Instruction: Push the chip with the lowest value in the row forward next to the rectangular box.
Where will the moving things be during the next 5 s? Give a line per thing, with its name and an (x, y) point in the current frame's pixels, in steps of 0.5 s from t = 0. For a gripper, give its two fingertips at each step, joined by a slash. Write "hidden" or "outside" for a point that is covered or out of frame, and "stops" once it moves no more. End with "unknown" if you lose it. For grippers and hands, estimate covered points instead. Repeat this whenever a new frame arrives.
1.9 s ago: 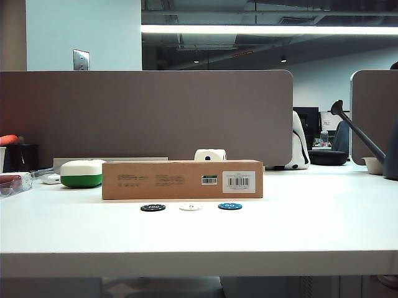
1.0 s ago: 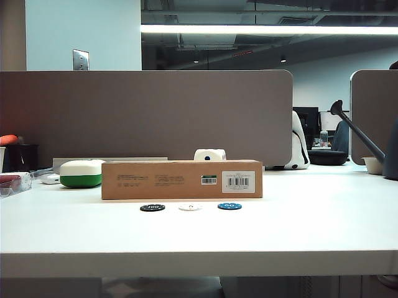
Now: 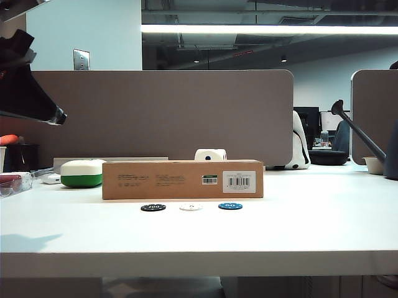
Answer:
white poker chip: (191, 207) (191, 207) (191, 207) (191, 207) (191, 207) (191, 207) (190, 205) (189, 202) stops
robot's right gripper: outside (302, 62)/(302, 62) (185, 169)/(186, 169) (195, 200)/(196, 200) (190, 210)/(190, 210) (191, 209)/(192, 209) (187, 208)/(187, 208) (194, 205)/(194, 205) (188, 204)/(189, 205) (184, 205)/(184, 205) (184, 204)/(184, 204)

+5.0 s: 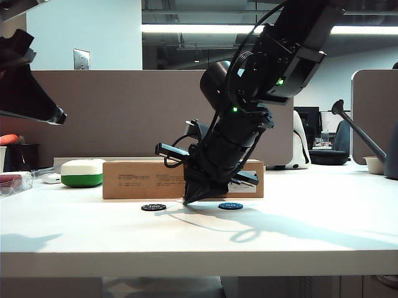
robot's left gripper: (59, 116)/(59, 116) (59, 116)/(59, 116) (59, 116)/(59, 116) (59, 116)/(59, 116) (59, 116)/(59, 116) (59, 116)/(59, 116) (37, 110)/(37, 110) outside outside outside outside
robot's right gripper: (184, 204)/(184, 204) (182, 203)/(182, 203) (191, 175)/(191, 175) (210, 158)/(210, 158) (222, 147)/(222, 147) (230, 103)/(231, 103) (238, 65)/(238, 65) (234, 65)/(234, 66) stops

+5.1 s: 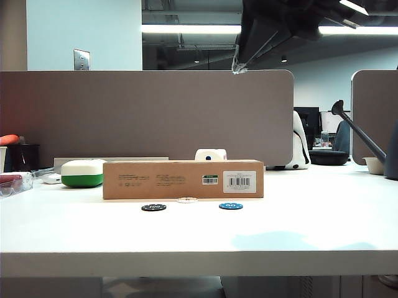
robot's right gripper: (234, 65)/(234, 66) (234, 66)/(234, 66) (234, 66)/(234, 66) (234, 66)/(234, 66) (234, 66)/(234, 66) (234, 66)/(234, 66) (234, 66)/(234, 66) (234, 66)/(234, 66) (238, 63)/(239, 63) (341, 20)/(341, 20) outside

